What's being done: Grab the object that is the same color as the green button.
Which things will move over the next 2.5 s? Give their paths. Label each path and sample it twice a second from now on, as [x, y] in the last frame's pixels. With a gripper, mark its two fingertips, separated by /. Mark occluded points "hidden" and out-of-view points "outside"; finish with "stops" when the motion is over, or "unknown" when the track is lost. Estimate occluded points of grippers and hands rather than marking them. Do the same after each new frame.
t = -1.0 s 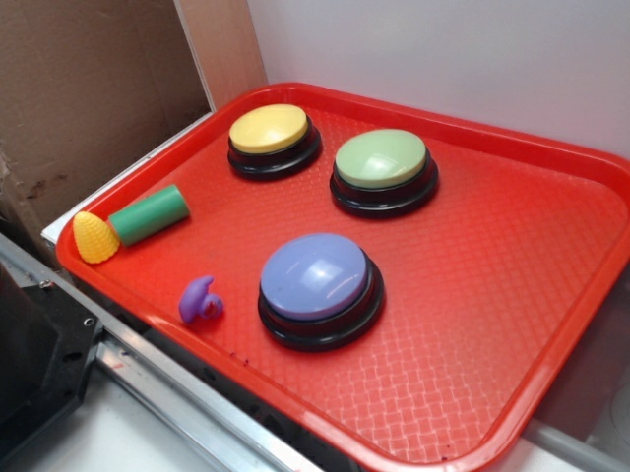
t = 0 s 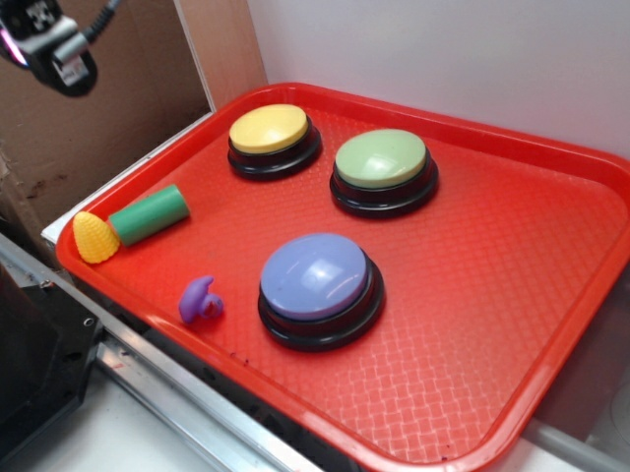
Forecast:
green cylinder: [149, 215] [149, 216] [149, 216] [149, 214] [149, 190] [144, 105]
robot's right gripper: [39, 60]/[80, 79] [91, 142]/[136, 162] [124, 196]/[171, 222] [134, 209]/[180, 232] [143, 184]/[178, 202] [137, 81]/[178, 88]

